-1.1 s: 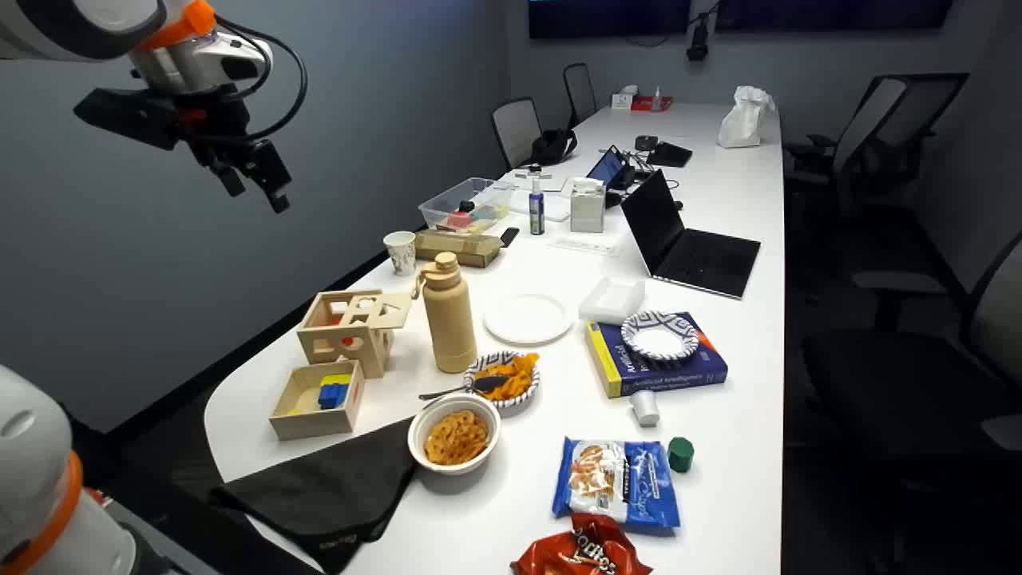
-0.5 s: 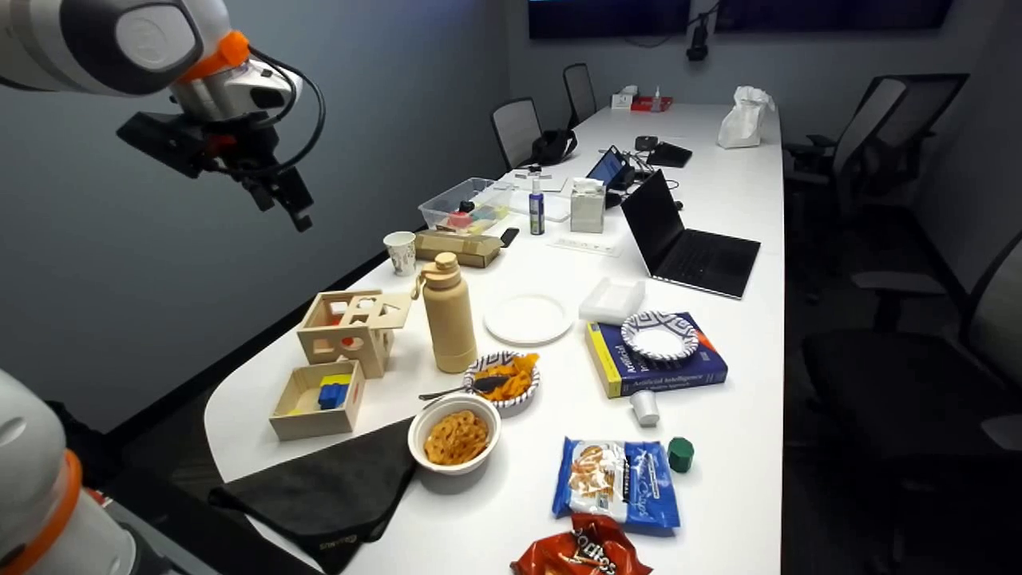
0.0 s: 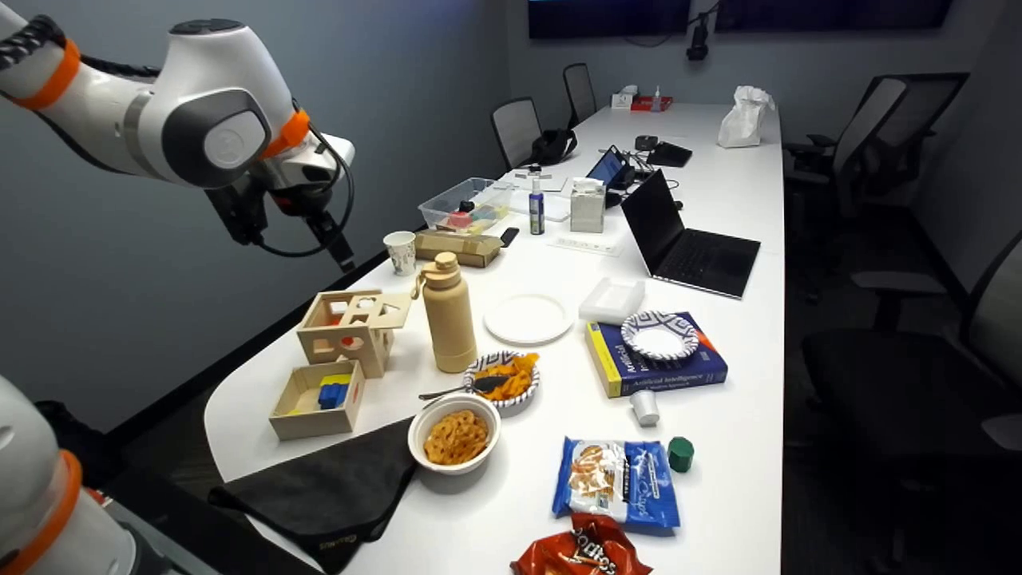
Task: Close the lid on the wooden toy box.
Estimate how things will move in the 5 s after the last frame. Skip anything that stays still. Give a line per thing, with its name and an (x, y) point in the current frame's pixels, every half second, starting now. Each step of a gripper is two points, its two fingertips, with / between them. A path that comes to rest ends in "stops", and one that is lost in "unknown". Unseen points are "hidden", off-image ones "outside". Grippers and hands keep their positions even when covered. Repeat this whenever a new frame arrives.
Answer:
wooden lid with shape holes: (375, 310) (375, 310) (375, 310) (375, 310) (375, 310) (375, 310) (375, 310) (373, 310) (365, 309) (354, 308) (348, 308)
gripper: (349, 268)/(326, 241) (371, 303)/(357, 272) (395, 319)/(385, 288) (403, 330)/(394, 300) (405, 334)/(398, 303) (411, 334)/(404, 303) (417, 333)/(409, 302) (414, 331)/(406, 301) (403, 329)/(395, 299) (395, 326)/(387, 294) (384, 330)/(376, 298)

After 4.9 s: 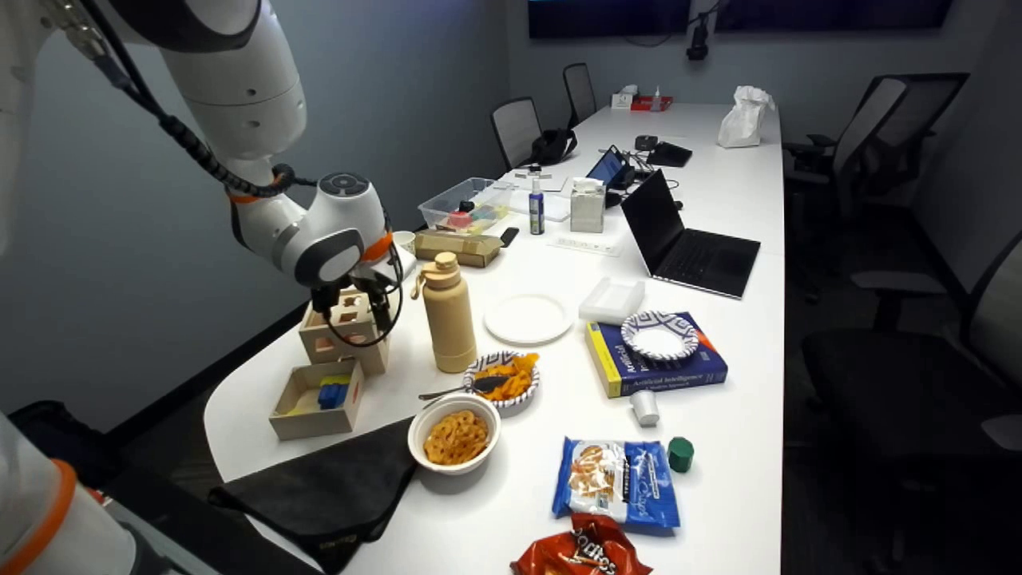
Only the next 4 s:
wooden lid with shape holes: (348, 308) (348, 308) (363, 307) (369, 307) (368, 307) (357, 307) stops
gripper: (387, 327)/(379, 295) (382, 333)/(374, 301) (405, 324)/(396, 291) (418, 329)/(408, 298) (410, 336)/(401, 305) (398, 338)/(390, 308) (392, 341)/(384, 311) (389, 333)/(380, 303) (373, 323)/(362, 292)

